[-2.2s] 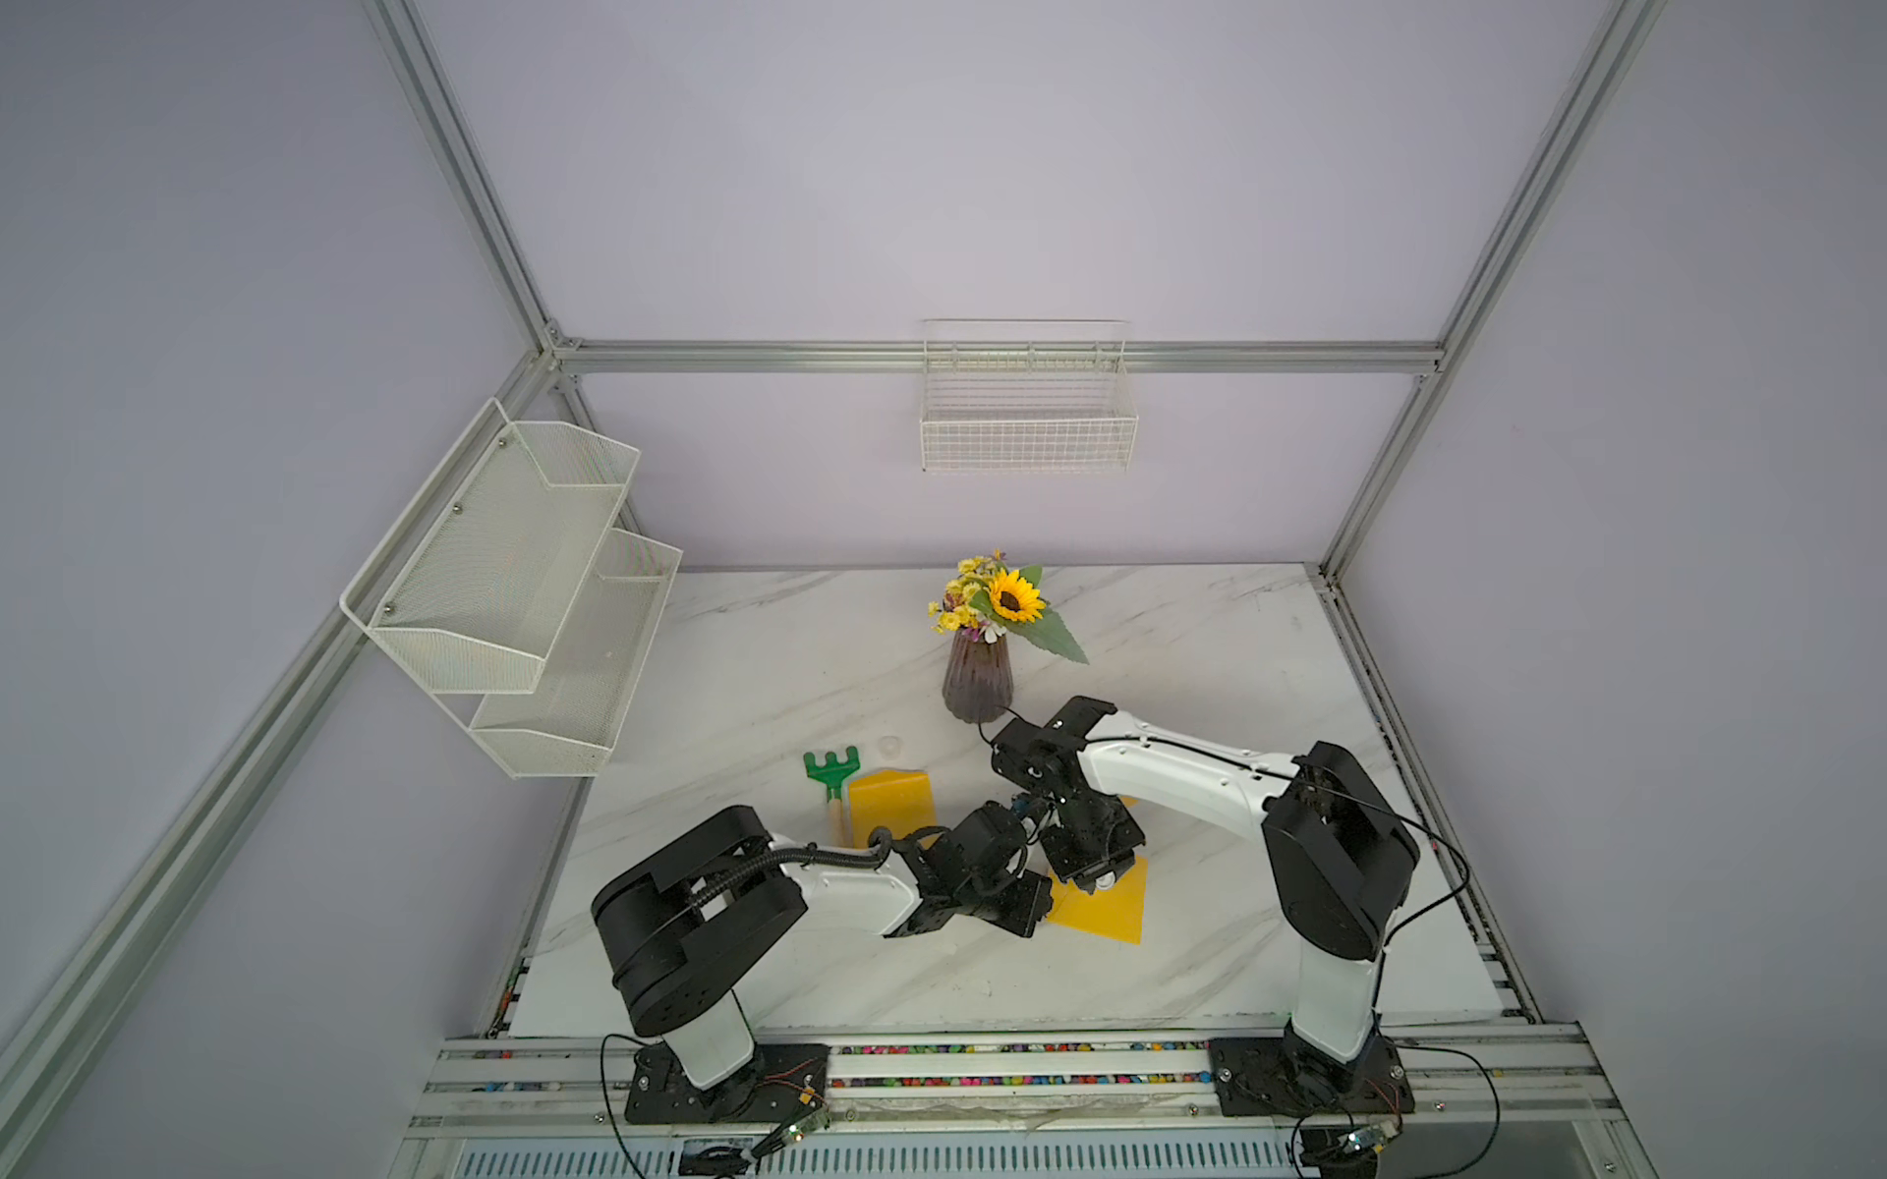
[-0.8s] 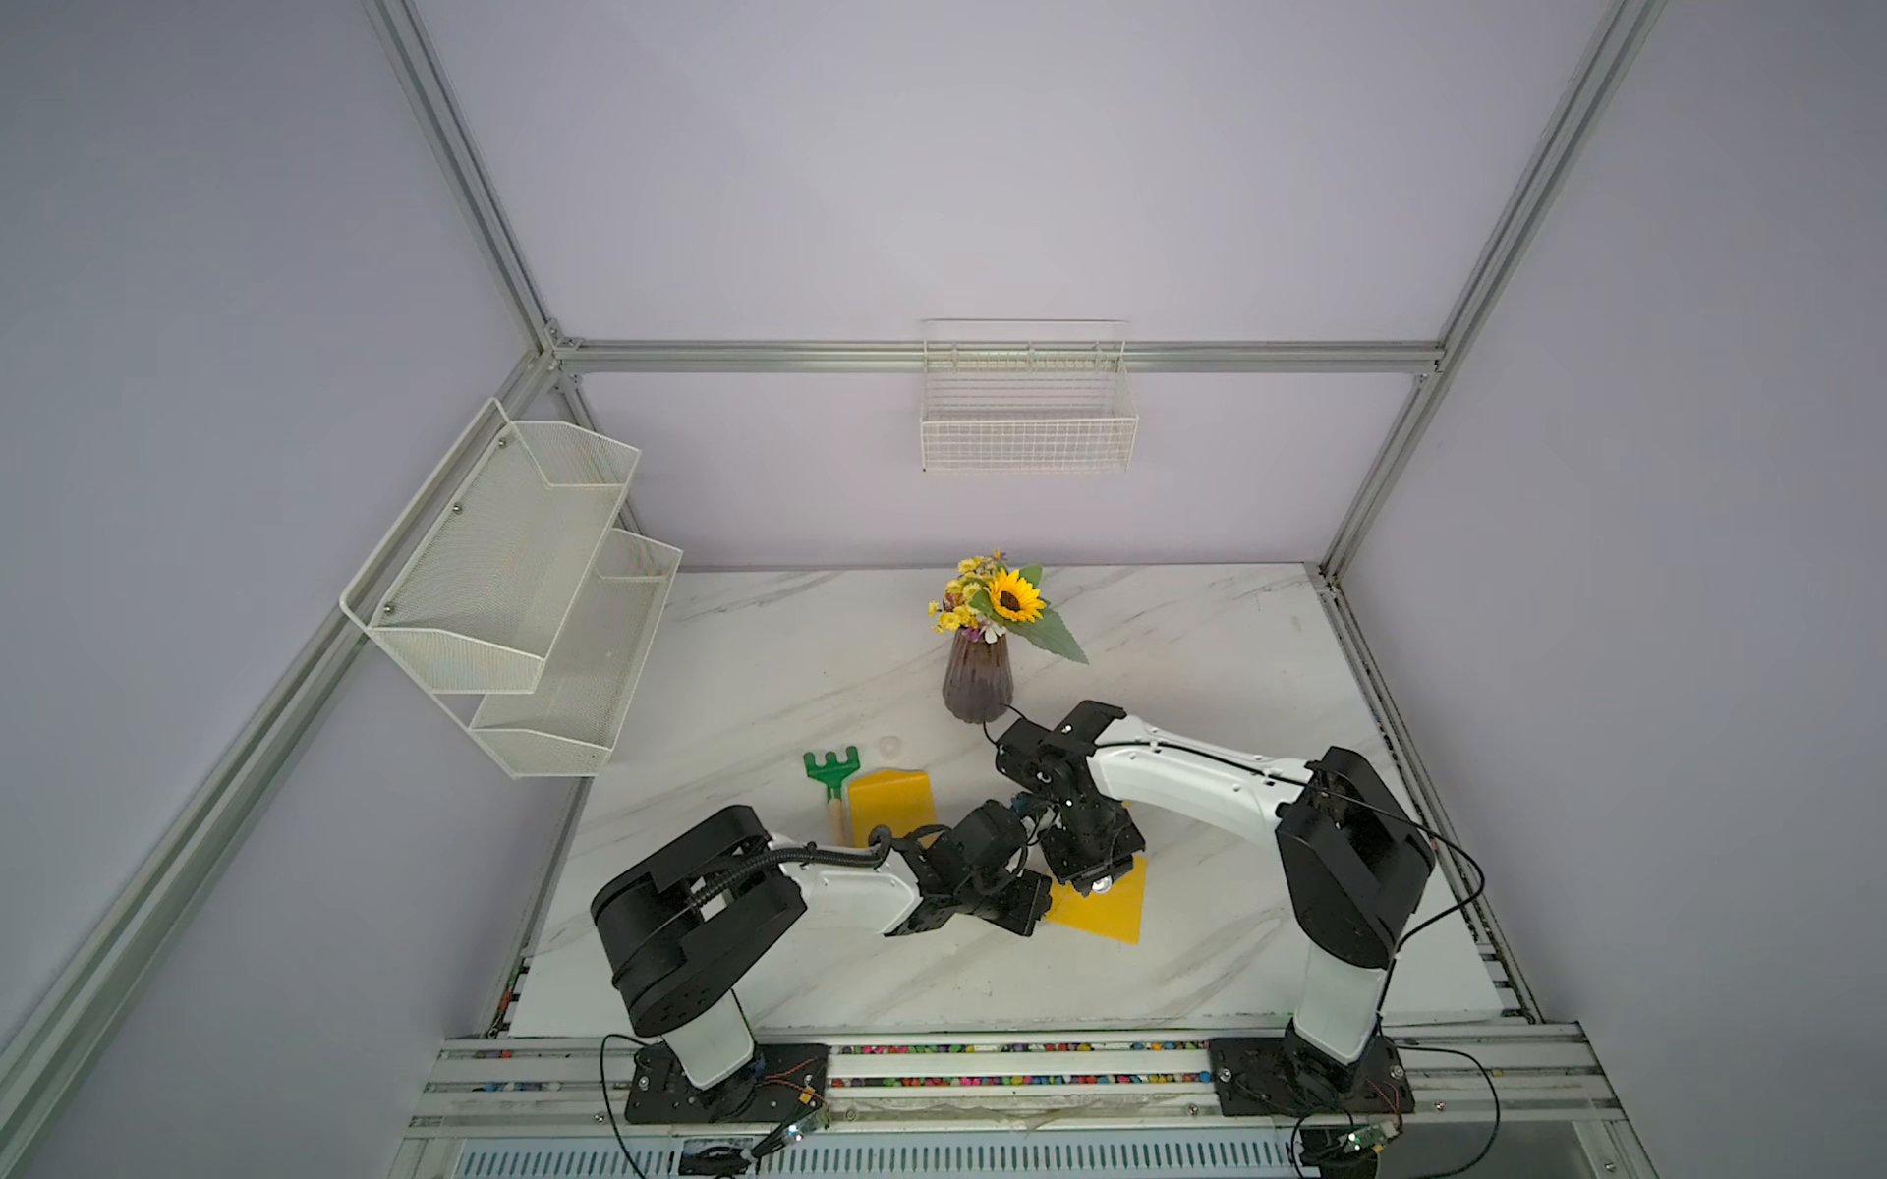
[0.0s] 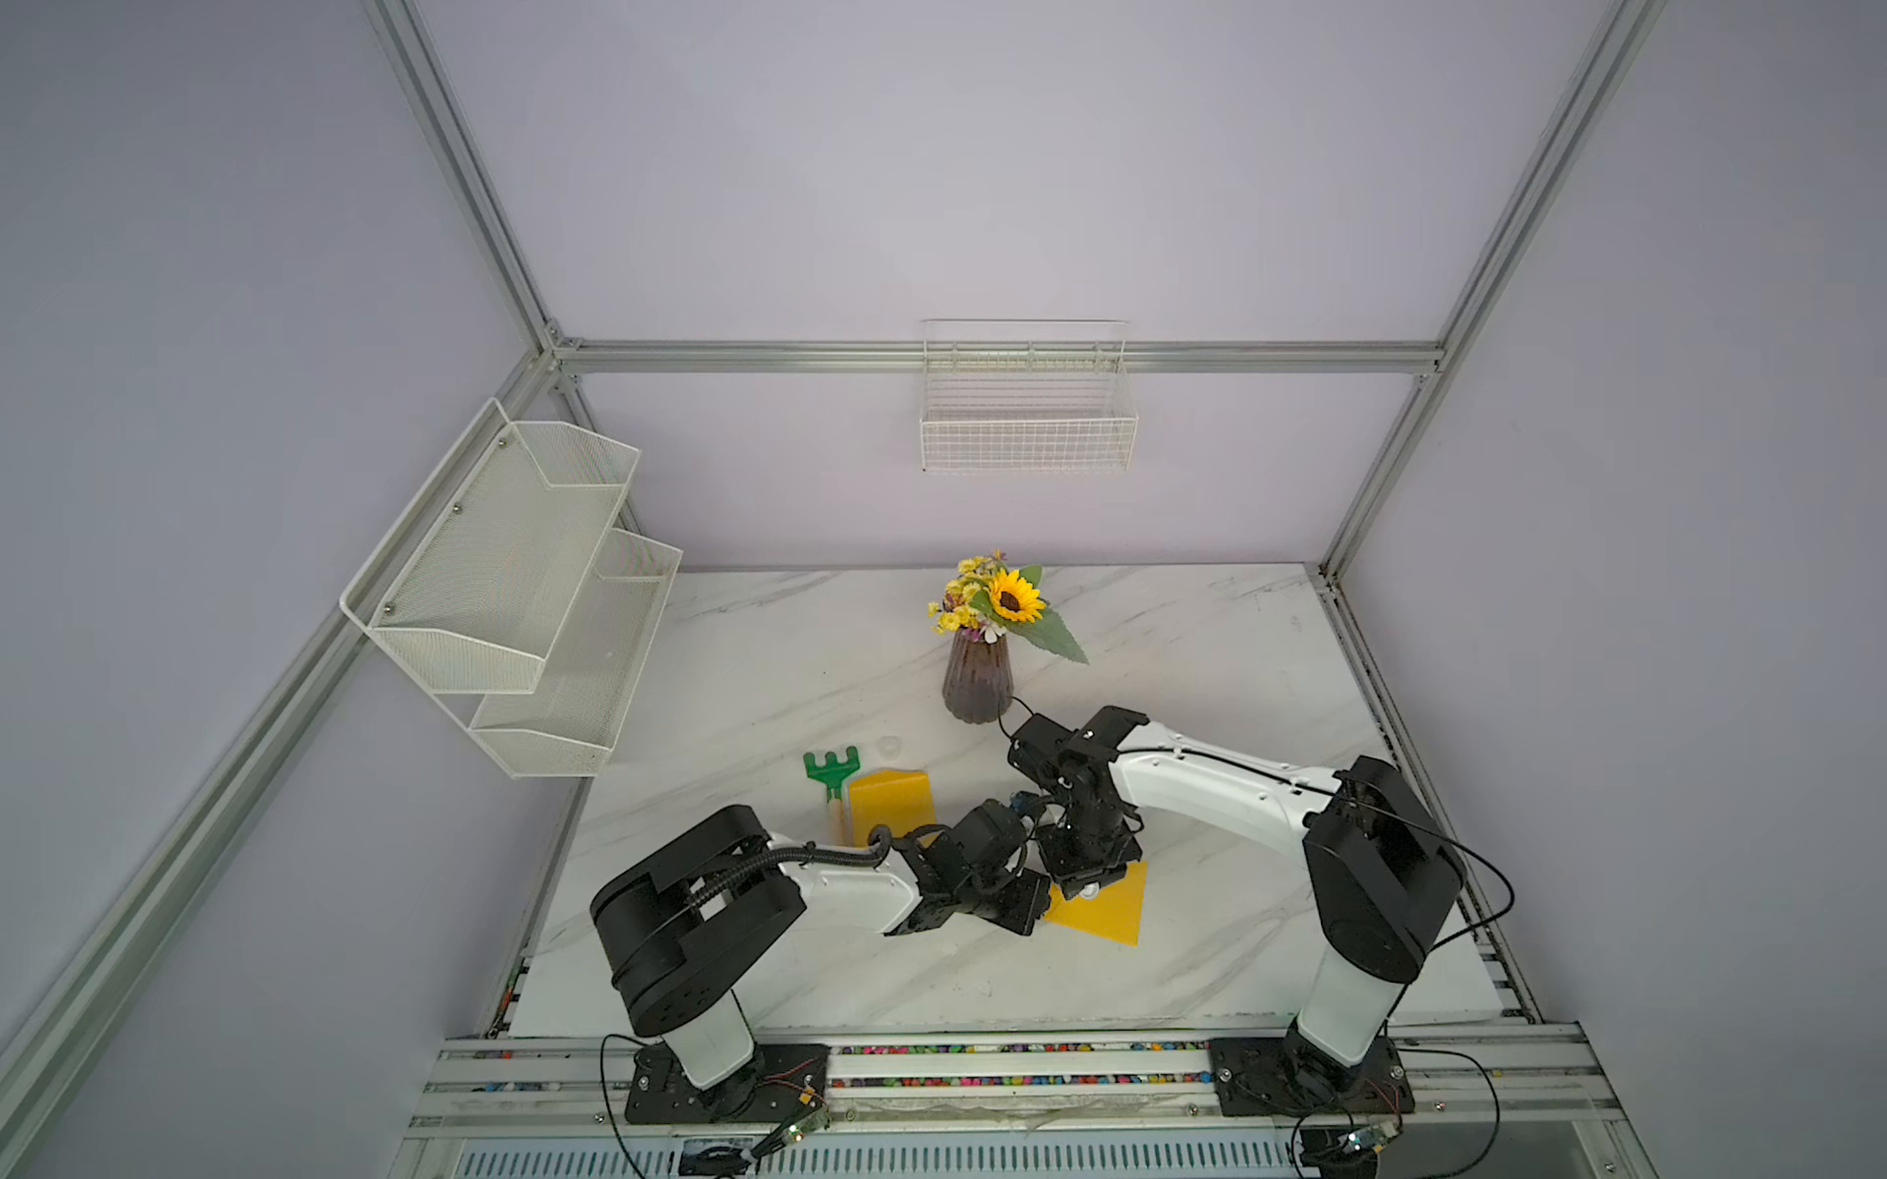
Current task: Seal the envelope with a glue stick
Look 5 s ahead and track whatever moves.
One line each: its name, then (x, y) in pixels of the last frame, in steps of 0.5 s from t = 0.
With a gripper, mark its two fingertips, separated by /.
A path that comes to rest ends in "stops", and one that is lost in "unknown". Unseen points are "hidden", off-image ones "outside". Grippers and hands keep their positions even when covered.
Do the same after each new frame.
yellow envelope: (1097, 896) (1097, 896) (1074, 898) (1057, 899) (1056, 899) (1056, 899) (1034, 897) (1040, 905) (1060, 916) stops
robot's left gripper: (1046, 904)/(1047, 904) (1046, 904)/(1047, 904) (1041, 901)/(1042, 902) (982, 888)/(1011, 904) (1006, 841)/(1027, 852) (1009, 856)/(1017, 860) (994, 858)/(995, 859) (1001, 860)/(1005, 862) (1031, 874)/(1041, 881) stops
robot's right gripper: (1070, 899)/(1089, 893) (1090, 889)/(1109, 881) (1062, 884)/(1081, 881) (1092, 829)/(1111, 831) (1103, 819)/(1121, 821) (1110, 818)/(1128, 820) (1113, 821)/(1132, 823) stops

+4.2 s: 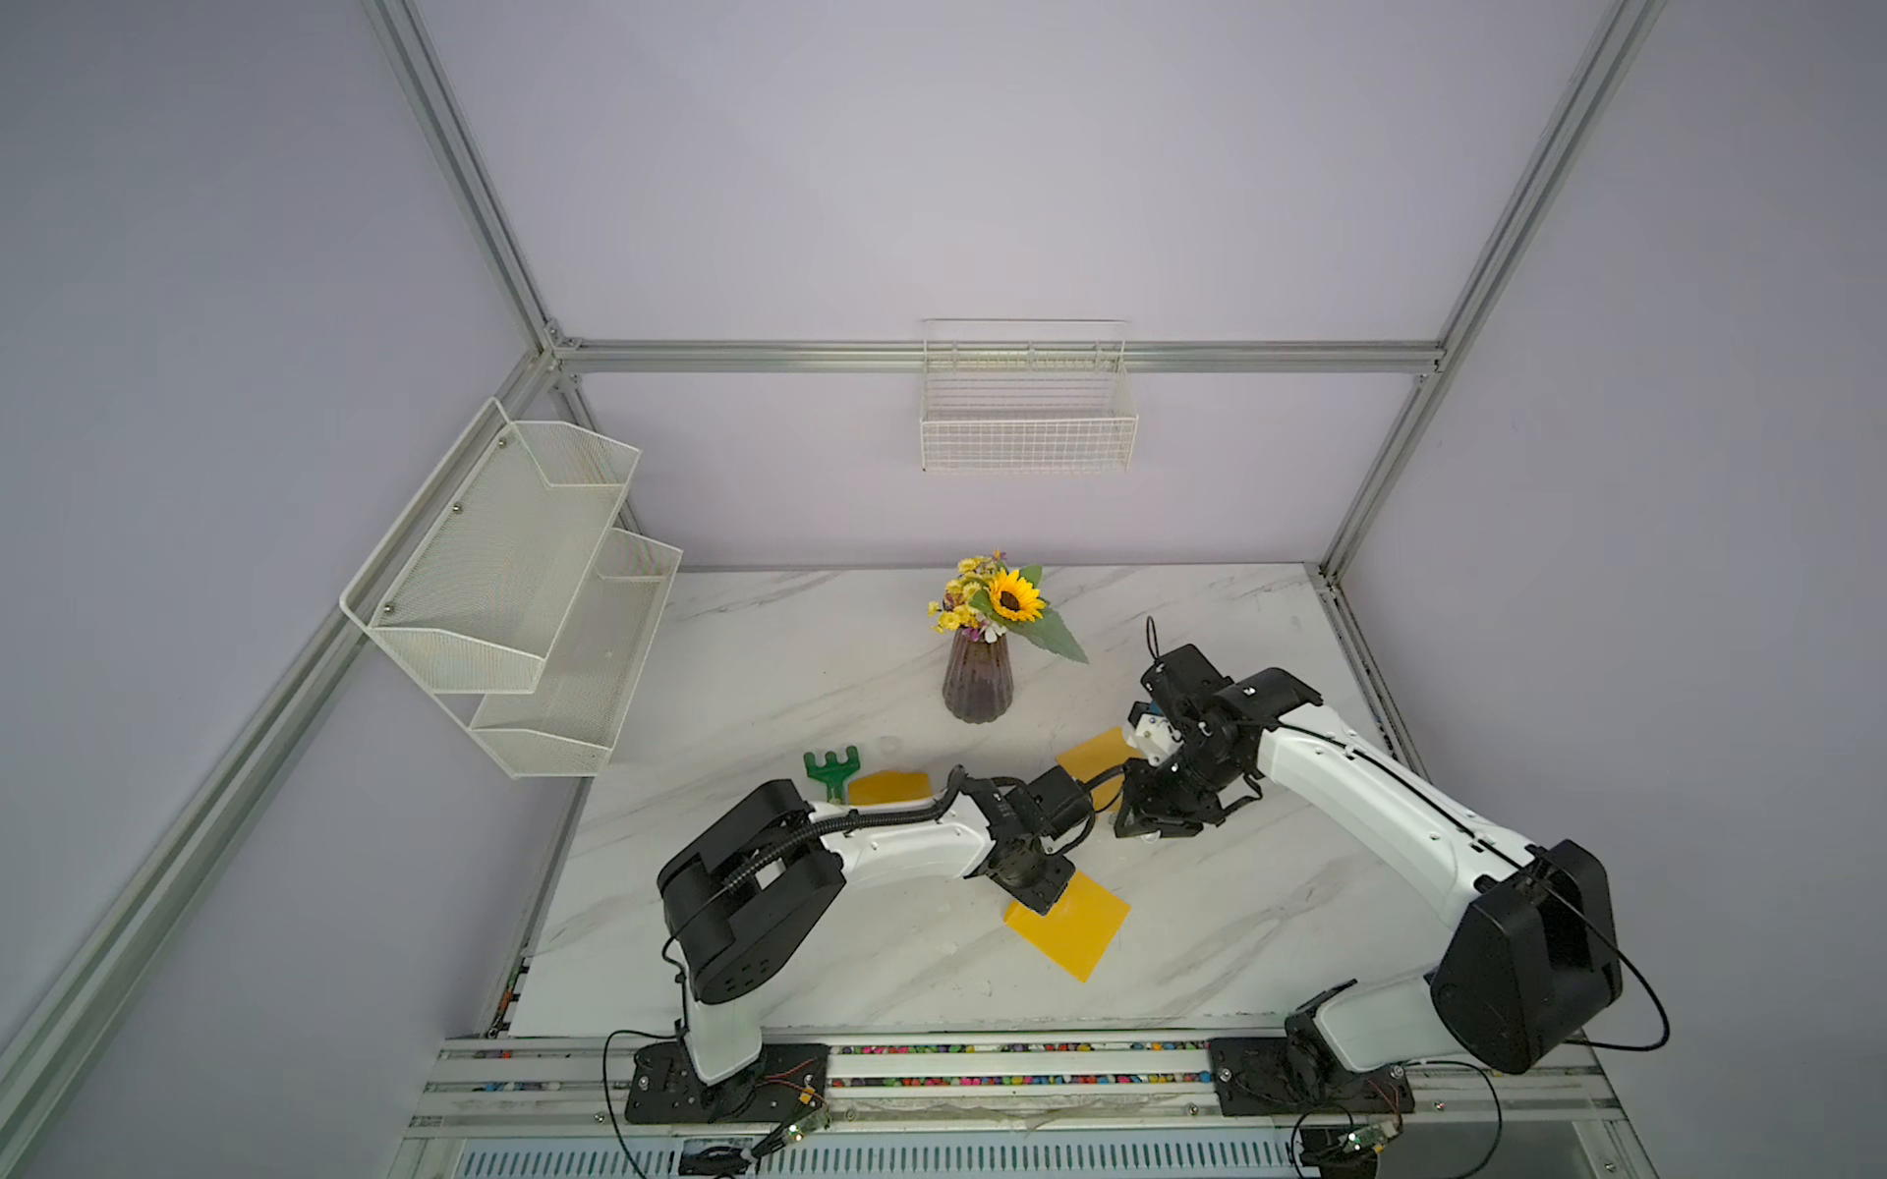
yellow envelope: (1067, 920) (1065, 919) (1063, 918) (1061, 917) (1017, 896) (1009, 894) (1026, 905) (1024, 901) (1013, 894) (997, 887) (1011, 893)
robot's left gripper: (1033, 877)/(1045, 886) (1028, 868)/(1039, 876) (1029, 868)/(1035, 872) (1021, 874)/(1024, 876) (959, 851)/(961, 852) (975, 858)/(978, 860) (983, 867)/(995, 875) (988, 862)/(994, 866) (961, 845)/(962, 846) (967, 857)/(968, 858) (987, 868)/(998, 876)

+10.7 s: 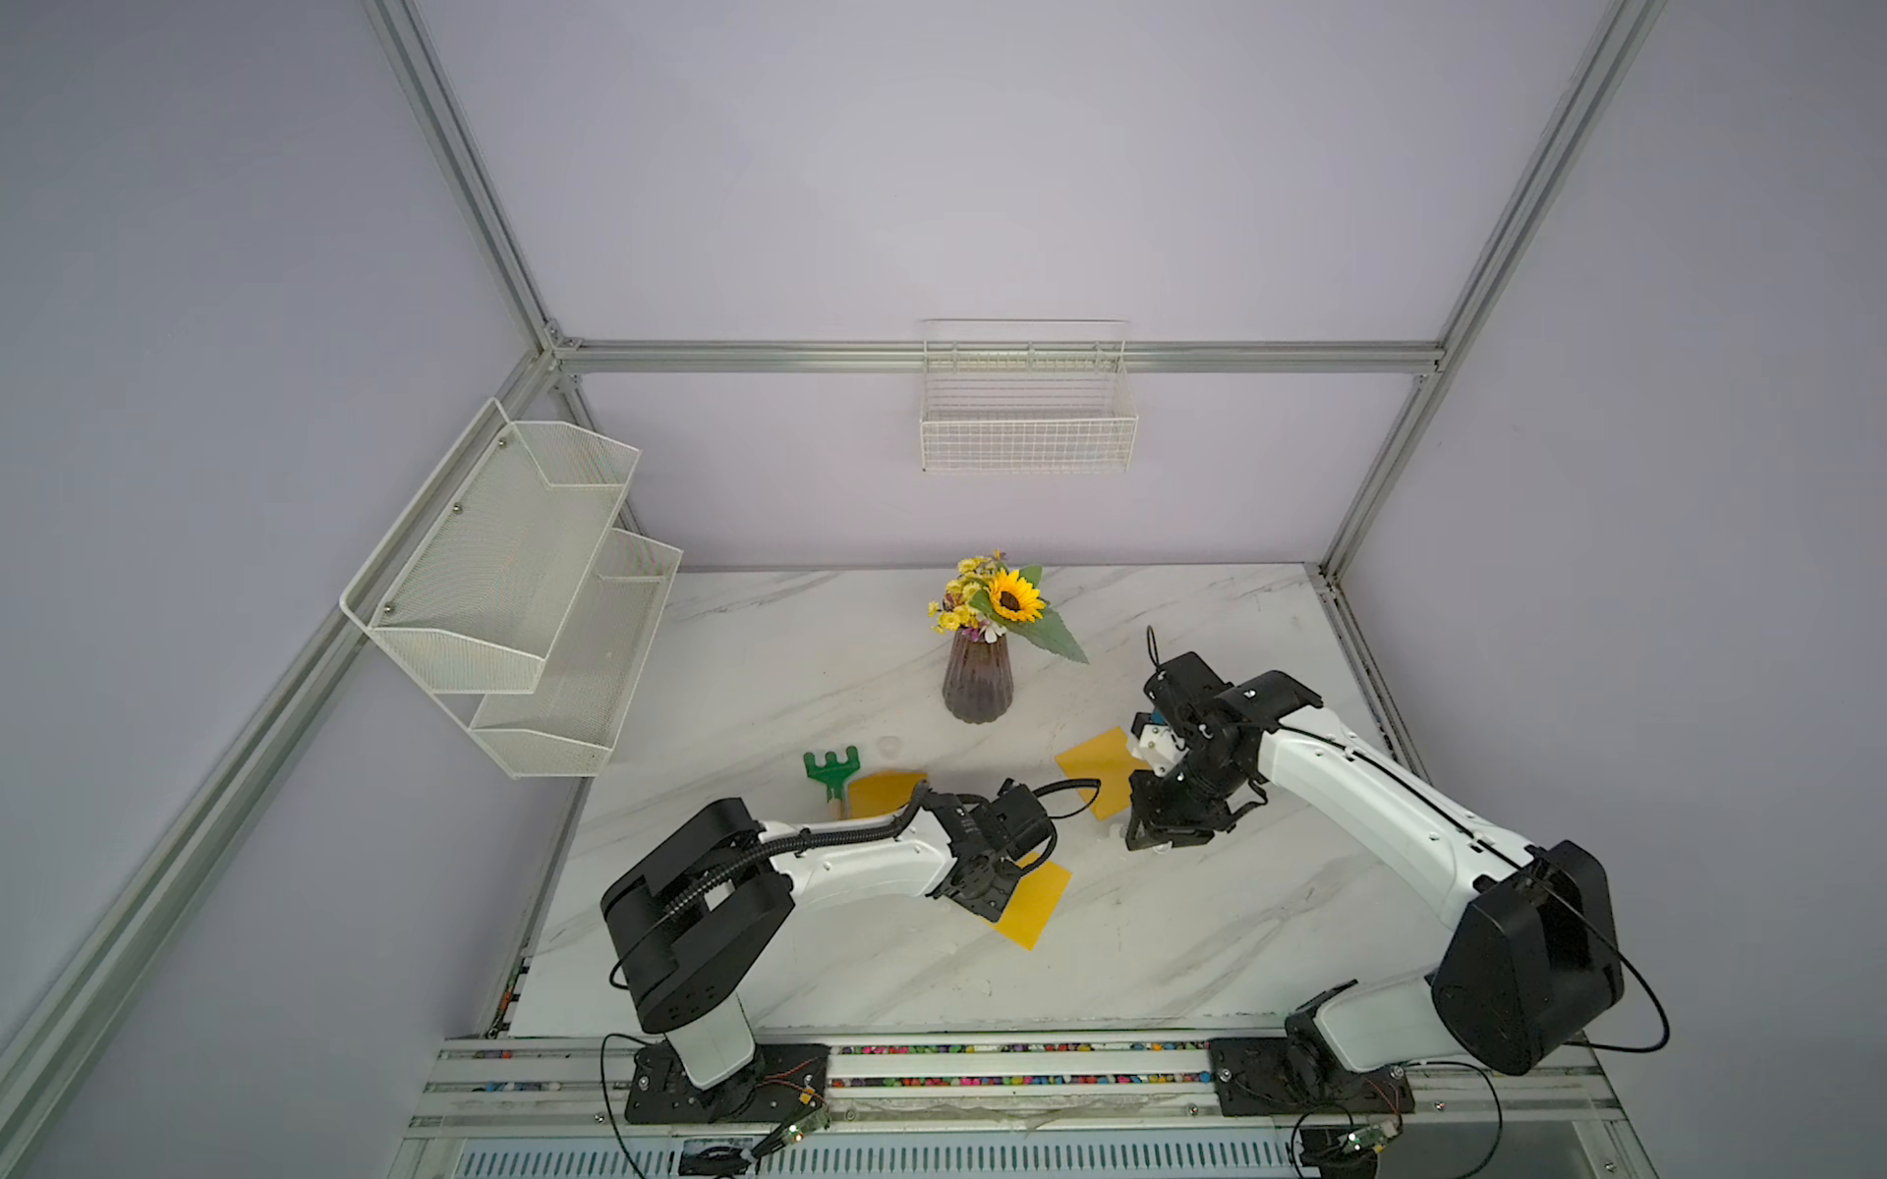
robot's left gripper: (969, 879)/(980, 886) (975, 884)/(983, 889) (981, 877)/(990, 882) (982, 877)/(990, 882) (987, 871)/(996, 877) (993, 869)/(1001, 874) (991, 855)/(1001, 861) (999, 851)/(1009, 857) (998, 846)/(1009, 852) (1000, 842)/(1010, 848) (976, 833)/(1013, 857)

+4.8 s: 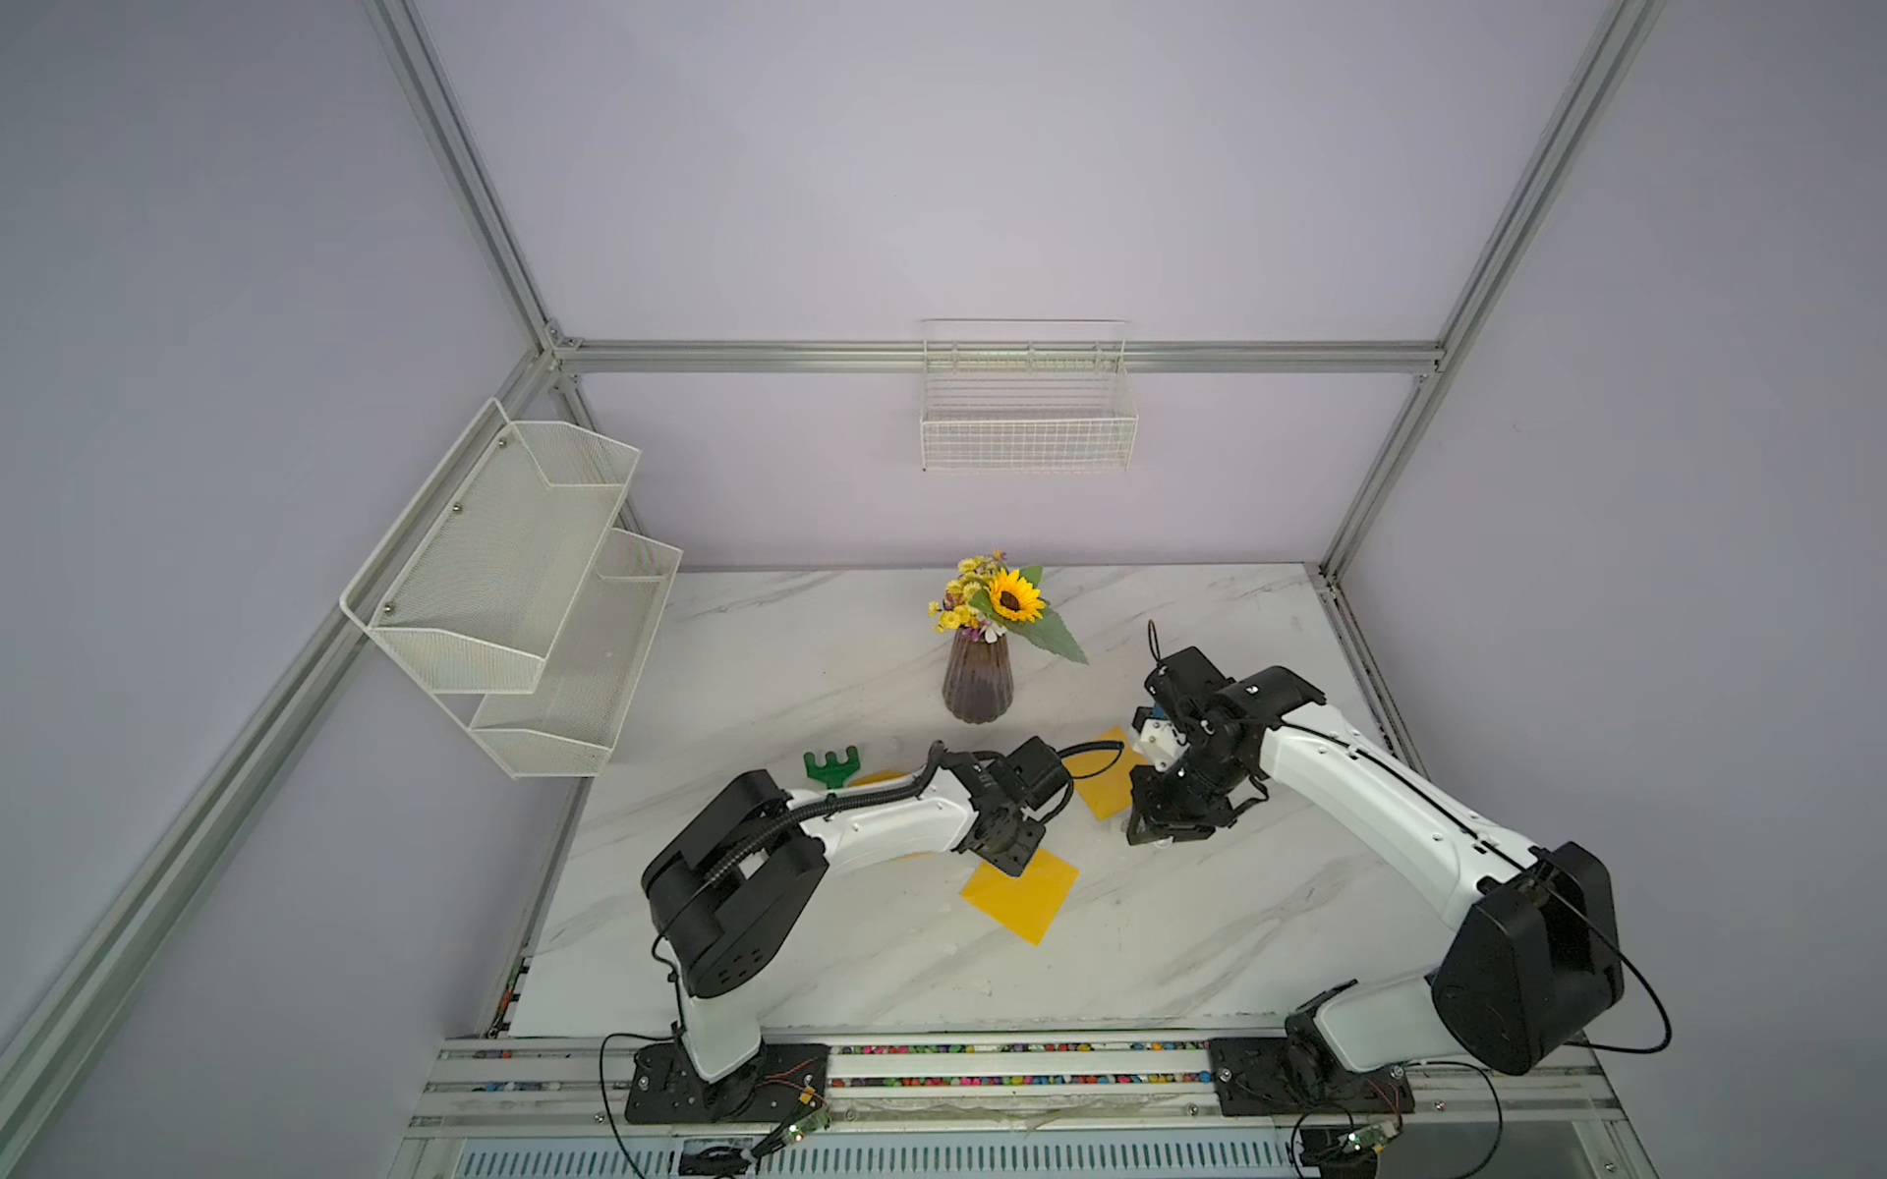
yellow envelope: (1020, 890) (1020, 890) (1020, 873) (1021, 842) (1023, 810) (1023, 793) (1023, 793) (1023, 795) (1035, 802) stops
yellow envelope: (890, 816) (890, 816) (890, 816) (890, 816) (890, 816) (890, 816) hidden hidden (1029, 923) stops
robot's left gripper: (988, 830)/(1016, 848) (966, 895)/(1012, 930) (976, 885)/(1024, 917) (985, 829)/(1030, 854) (998, 806)/(1039, 830) (953, 797)/(995, 815) (880, 848)/(932, 860) (914, 865)/(962, 874) (1009, 925)/(1056, 940) (1024, 894)/(1068, 916) (938, 895)/(967, 911)

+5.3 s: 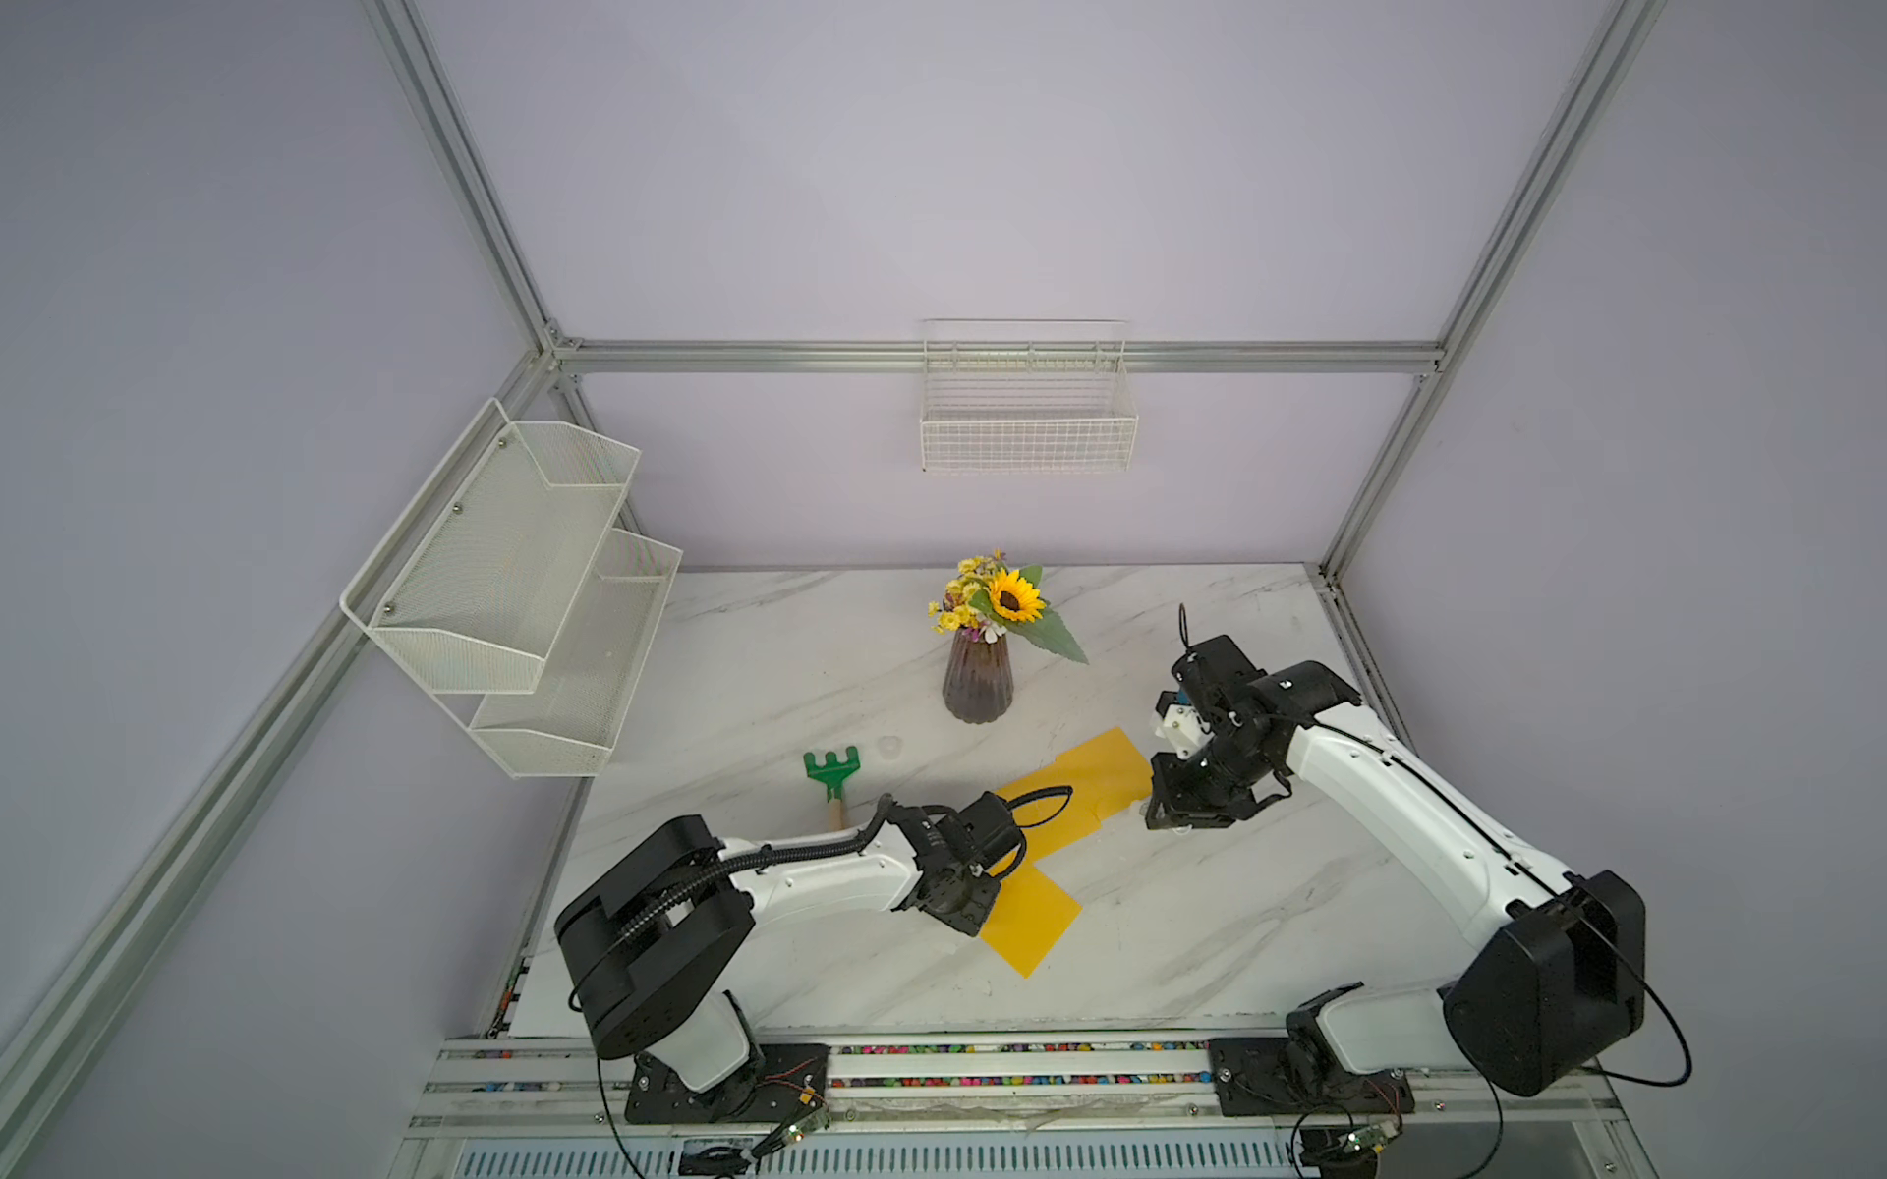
white glue stick: (1144, 814) (1125, 822) hidden hidden hidden (1023, 868) (1024, 861) (1027, 850) stops
robot's left gripper: (951, 895)/(968, 904) (958, 906)/(961, 908) (947, 930)/(949, 931) (940, 930)/(956, 933) (960, 851)/(997, 881) (1012, 831)/(1033, 897) (1044, 853)/(1050, 883) (1045, 845)/(1051, 868) (1045, 839)/(1051, 861) (1042, 830)/(1052, 862) (974, 814)/(1010, 857)
robot's right gripper: (1151, 823)/(1170, 824) (1151, 826)/(1170, 827) (1061, 869)/(1081, 864) (1002, 910)/(1020, 902) (1024, 884)/(1044, 879) (1029, 884)/(1050, 880) (1030, 878)/(1050, 875) (1031, 859)/(1052, 856) (1032, 851)/(1052, 849) (1031, 845)/(1052, 843) (1032, 836)/(1053, 833)

